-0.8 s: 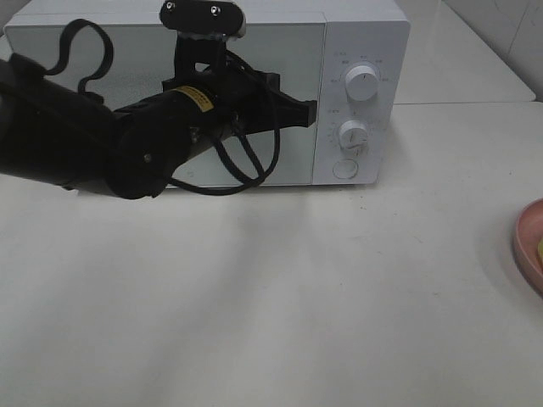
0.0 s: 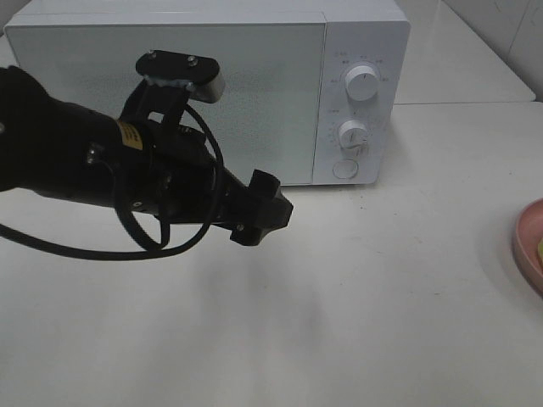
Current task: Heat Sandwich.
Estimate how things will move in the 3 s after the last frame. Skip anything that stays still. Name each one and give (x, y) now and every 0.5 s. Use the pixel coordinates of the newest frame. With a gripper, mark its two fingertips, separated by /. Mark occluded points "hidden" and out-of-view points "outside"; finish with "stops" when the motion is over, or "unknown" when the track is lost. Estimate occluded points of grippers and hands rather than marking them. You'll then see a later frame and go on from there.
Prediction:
black robot gripper: (286, 220)/(291, 209) (198, 232)/(204, 220) (33, 228)/(41, 214) outside outside outside outside

